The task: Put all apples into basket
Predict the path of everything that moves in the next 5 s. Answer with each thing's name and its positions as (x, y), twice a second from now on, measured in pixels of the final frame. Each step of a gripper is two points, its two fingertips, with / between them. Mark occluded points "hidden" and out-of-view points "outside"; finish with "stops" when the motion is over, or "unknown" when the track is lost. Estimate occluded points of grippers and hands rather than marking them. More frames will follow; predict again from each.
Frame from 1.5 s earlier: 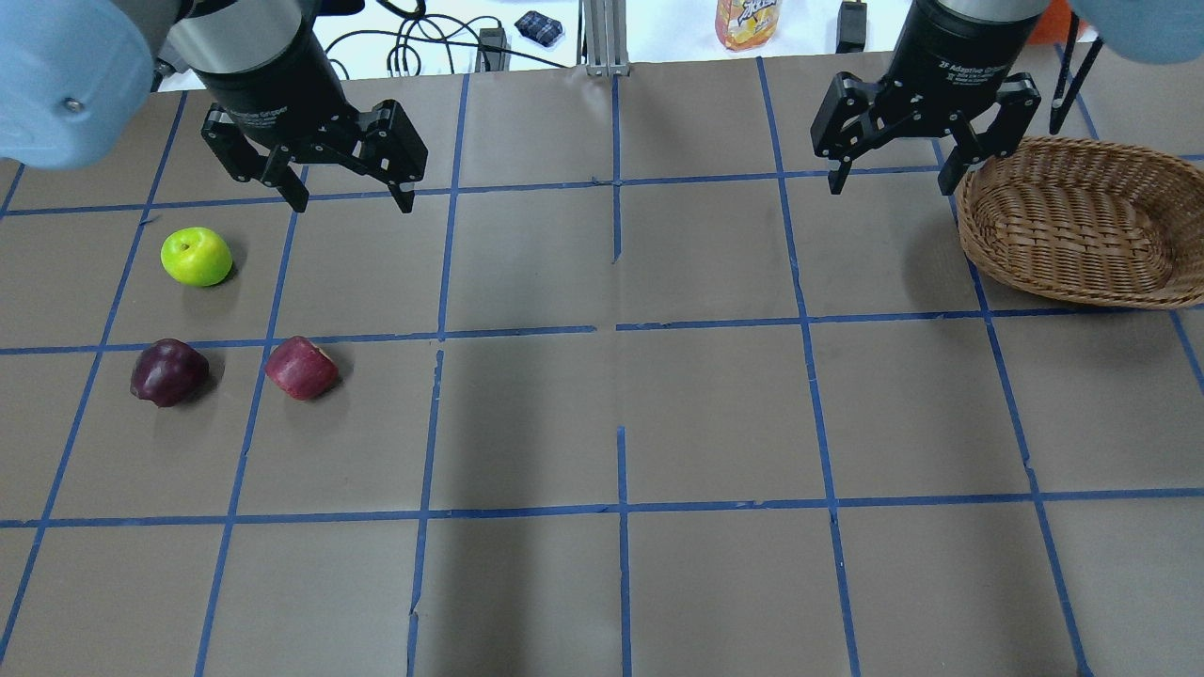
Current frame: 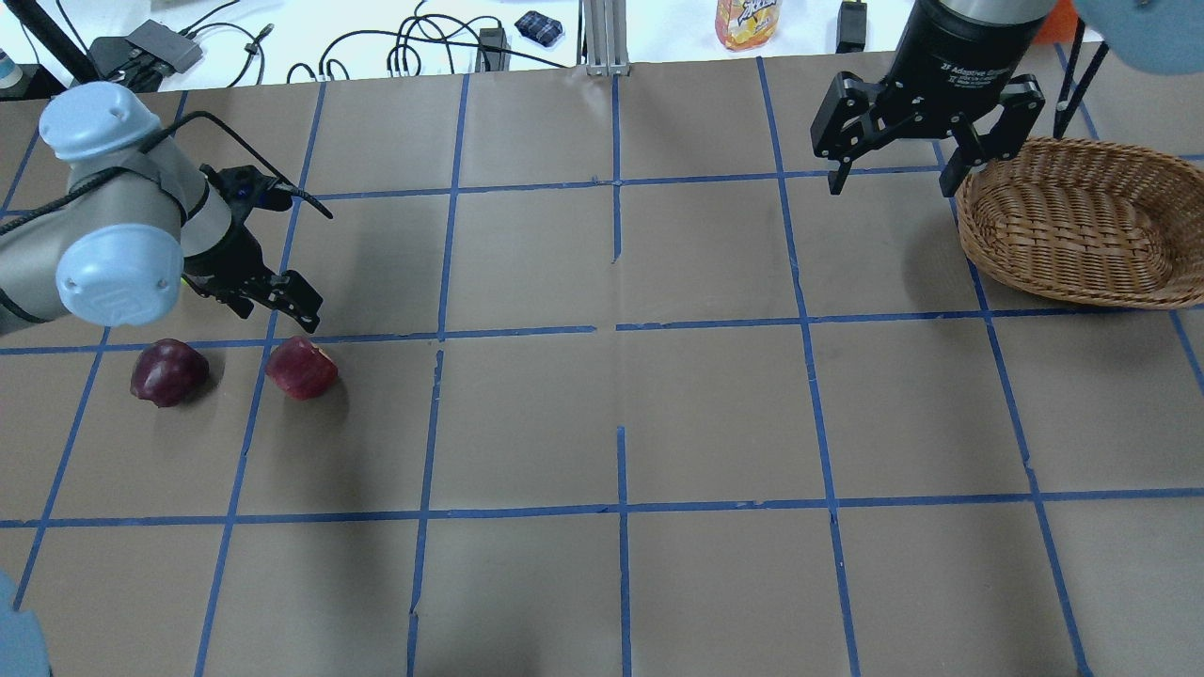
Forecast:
red apple: (301, 369) (301, 369) (301, 369) (313, 341) (390, 322) (550, 330) (635, 336) stops
robot's left gripper: (251, 313)/(312, 325) (272, 347)/(329, 361) (280, 362)/(335, 377) (288, 351)/(336, 365) (383, 312)/(440, 318) (554, 325)/(614, 317) (606, 338)/(666, 328) (563, 307)/(633, 296) (382, 268)/(457, 269) (192, 282)/(262, 285) (128, 318)/(189, 326)
robot's right gripper: (836, 188)/(939, 191) (838, 186)/(941, 189) (838, 186)/(941, 188) (841, 186)/(943, 187) (842, 184)/(944, 186) (840, 177)/(942, 179) (843, 176)/(944, 179) (842, 187)/(941, 189) (838, 214)/(934, 216) (760, 235)/(841, 248) (636, 271)/(708, 286)

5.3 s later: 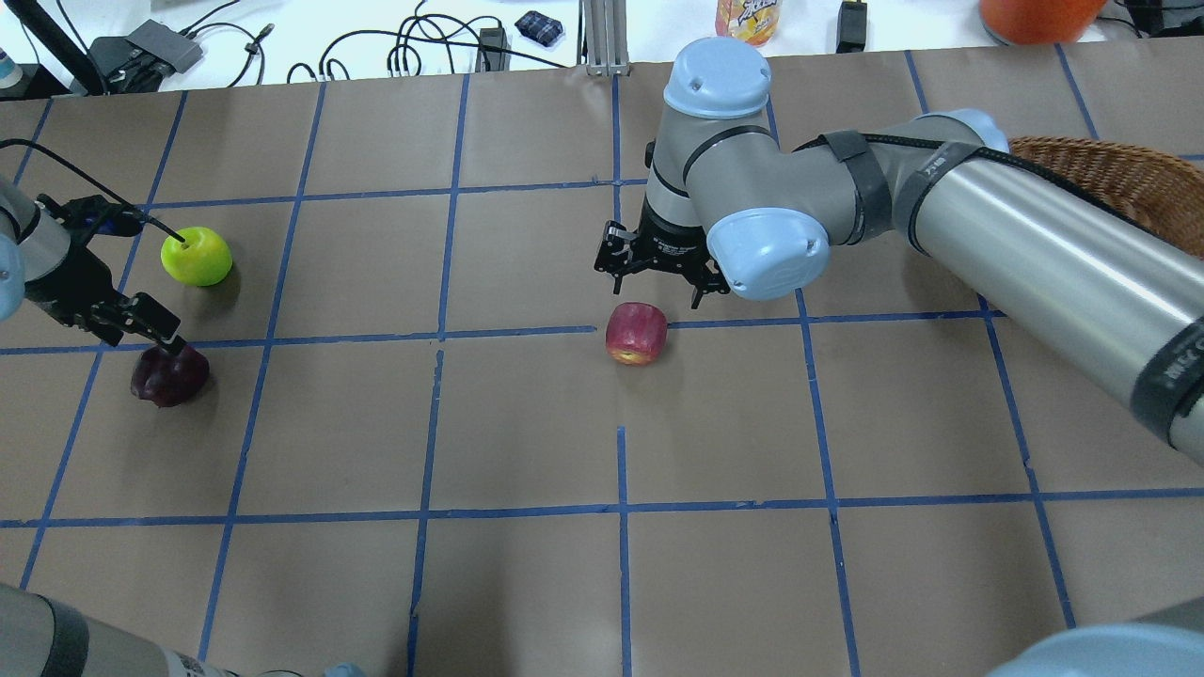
red apple: (636, 333) (636, 333) (636, 333) (637, 327) (660, 300) (785, 217) (1028, 178) (1177, 207) (1198, 235) (1183, 231) (1177, 235)
dark purple apple: (169, 372) (169, 371) (168, 368) (185, 338) (260, 311) (450, 309) (587, 319) (627, 329) stops
robot's left gripper: (121, 341)/(179, 349) (139, 365)/(194, 372) (144, 363)/(190, 369) (152, 320)/(202, 327) (225, 302)/(281, 306) (423, 307)/(484, 302) (569, 323)/(624, 309) (601, 330)/(656, 318) (553, 300)/(623, 283) (353, 247)/(426, 242) (209, 226)/(275, 226)
robot's right gripper: (621, 289)/(692, 303) (609, 304)/(678, 319) (608, 316)/(674, 330) (607, 322)/(670, 336) (619, 300)/(674, 314) (746, 202)/(806, 218) (1006, 164)/(1072, 171) (1156, 201)/outside (1175, 228)/outside (1163, 223)/outside (1130, 189)/outside

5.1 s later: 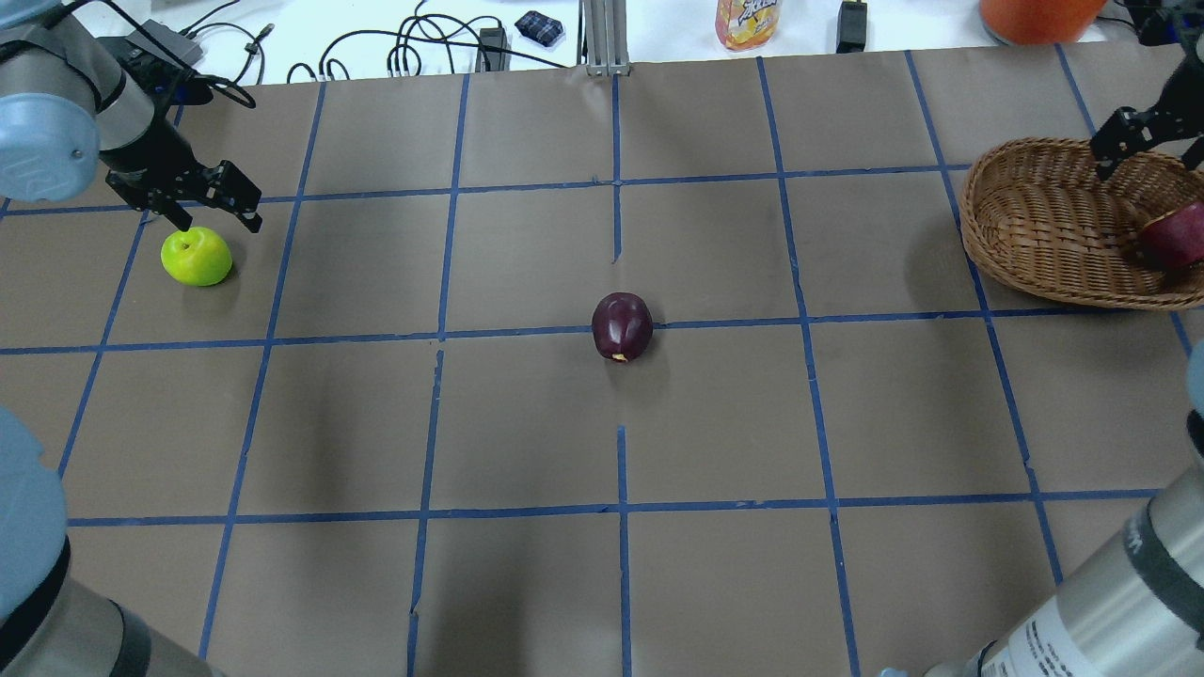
dark purple apple: (621, 327) (621, 327) (621, 327) (621, 327) (621, 327) (622, 326) (624, 300) (762, 210) (979, 176) (1129, 206) (1149, 228)
green apple: (196, 256) (196, 256) (195, 255) (189, 249) (198, 230) (236, 221) (309, 243) (433, 265) (554, 290) (620, 316) (628, 317)
robot's left gripper: (191, 226)/(256, 226) (157, 230)/(218, 234) (153, 249)/(211, 253) (168, 257)/(224, 259) (159, 223)/(213, 225) (216, 222)/(272, 222) (282, 249)/(343, 242) (399, 270)/(463, 261) (540, 292)/(601, 274) (593, 323)/(651, 306) (594, 300)/(659, 282)
robot's right gripper: (1105, 174)/(1184, 166) (877, 146)/(953, 158) (665, 203)/(734, 228) (595, 271)/(658, 297) (592, 308)/(654, 333) (594, 322)/(654, 345) (594, 299)/(648, 320) (708, 204)/(769, 228) (956, 163)/(1027, 174) (1108, 207)/(1181, 208) (1123, 224)/(1191, 224)

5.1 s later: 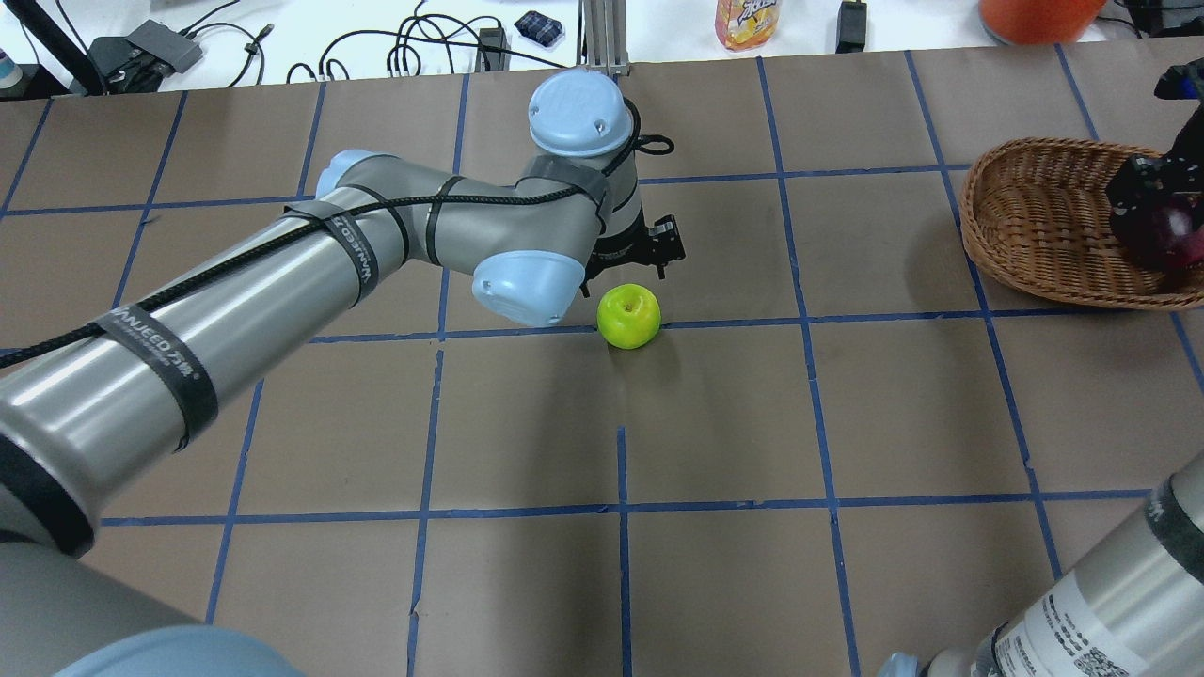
dark purple apple: (1149, 231) (1121, 241) (1111, 252) (1104, 258) hidden hidden hidden hidden hidden (1102, 259) (1102, 259)
green apple: (628, 316) (628, 316) (628, 316) (628, 316) (628, 316) (628, 316) (628, 316) (628, 309) (628, 303) (688, 255) (872, 207)
robot's left gripper: (588, 289)/(656, 272) (499, 237)/(579, 230) (392, 213)/(482, 209) (300, 215)/(394, 211) (276, 215)/(371, 212) stops
robot's right gripper: (1120, 224)/(1188, 224) (1111, 218)/(1188, 221) (1043, 173)/(1126, 178) (758, 167)/(835, 195) (623, 240)/(691, 266) (599, 287)/(663, 308) (595, 302)/(658, 322) (598, 314)/(660, 333) (599, 313)/(654, 331) (628, 262)/(687, 282) (840, 202)/(912, 214)

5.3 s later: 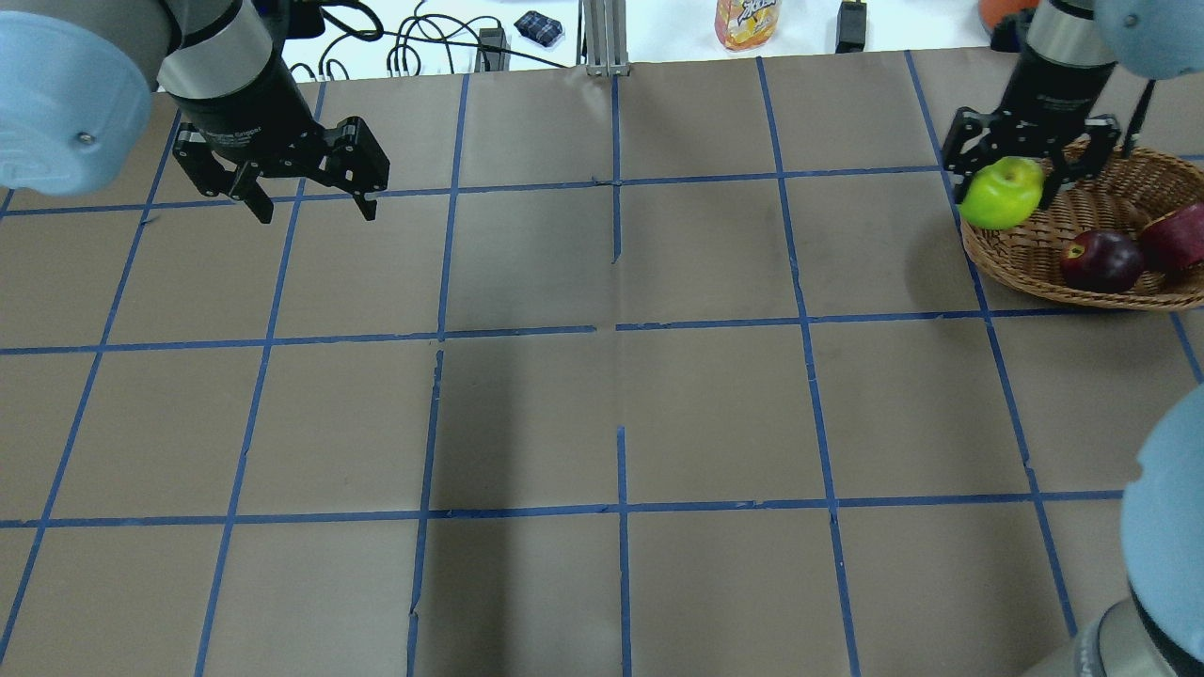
green apple: (1001, 192) (1054, 197) (1054, 199) (1048, 190) (1042, 182) stops
robot's right gripper: (960, 200)/(1036, 205) (1016, 202)/(1088, 205) (1018, 206)/(1087, 209) (1015, 203)/(1091, 205) (1032, 198)/(1118, 203) (967, 171)/(1065, 190) (849, 237)/(953, 258) (846, 275)/(953, 290) (871, 268)/(979, 279) stops

